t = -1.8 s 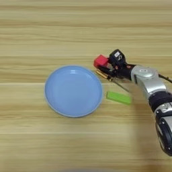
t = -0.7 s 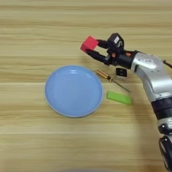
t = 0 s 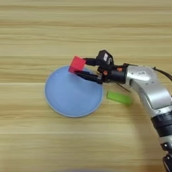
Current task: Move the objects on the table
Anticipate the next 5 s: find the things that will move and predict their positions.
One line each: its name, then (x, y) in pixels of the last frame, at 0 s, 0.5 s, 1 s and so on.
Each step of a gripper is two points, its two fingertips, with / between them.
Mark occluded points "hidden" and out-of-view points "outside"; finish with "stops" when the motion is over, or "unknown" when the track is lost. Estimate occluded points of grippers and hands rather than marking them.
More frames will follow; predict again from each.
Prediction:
red cube: (77, 65) (76, 83) (76, 85) (76, 87) stops
black robot gripper: (74, 72)/(82, 59) (74, 89)/(80, 77) (74, 93)/(80, 78) (73, 93)/(80, 77) (75, 79)/(84, 62) (76, 66)/(88, 46) (95, 48)/(110, 33) (105, 57)/(118, 42) (112, 67)/(123, 51) (114, 75)/(124, 59) (114, 78)/(124, 62)

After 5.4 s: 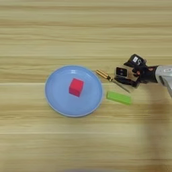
black and white charger plug: (121, 74) (121, 73) (120, 71) (119, 69) (116, 67) (106, 66) (98, 71) (95, 84) (91, 91) (89, 93) (90, 93)
black robot gripper: (114, 78)/(123, 64) (114, 76)/(120, 66) (113, 74)/(119, 64) (111, 72)/(117, 62) (108, 71)/(114, 61) (99, 72)/(101, 60) (91, 78)/(92, 64) (88, 91)/(88, 77) (84, 98)/(85, 84) (82, 95)/(84, 79) (83, 88)/(87, 68)

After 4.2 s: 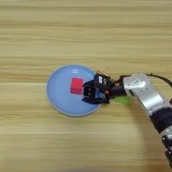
orange-handled screwdriver: (112, 80) (112, 80) (112, 80) (112, 80) (112, 80) (112, 80) (112, 80) (112, 80) (112, 80) (112, 80) (107, 75)
black robot gripper: (81, 100)/(83, 85) (82, 93)/(85, 75) (83, 86)/(88, 64) (90, 79)/(97, 57) (101, 72)/(109, 53) (108, 76)/(116, 57) (109, 83)/(117, 65) (106, 85)/(113, 69) (104, 82)/(108, 71) (102, 79)/(105, 72) (97, 73)/(100, 68)

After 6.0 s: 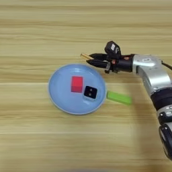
red cube: (77, 84) (77, 84) (77, 83) (77, 85) (77, 87) (76, 89) stops
orange-handled screwdriver: (96, 63) (83, 71) (80, 74) (81, 76) (80, 82) stops
black robot gripper: (86, 61)/(89, 56) (73, 70)/(76, 64) (70, 72)/(73, 66) (71, 73)/(74, 67) (71, 76)/(75, 68) (70, 74)/(77, 61) (72, 64)/(82, 47) (82, 58)/(92, 40) (96, 62)/(105, 43) (108, 71)/(115, 51) (117, 86)/(122, 66)

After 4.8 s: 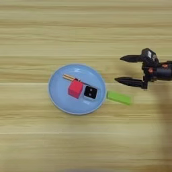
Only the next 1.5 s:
black robot gripper: (114, 79)/(120, 59) (120, 97)/(123, 75) (118, 108)/(121, 86) (114, 106)/(119, 86)

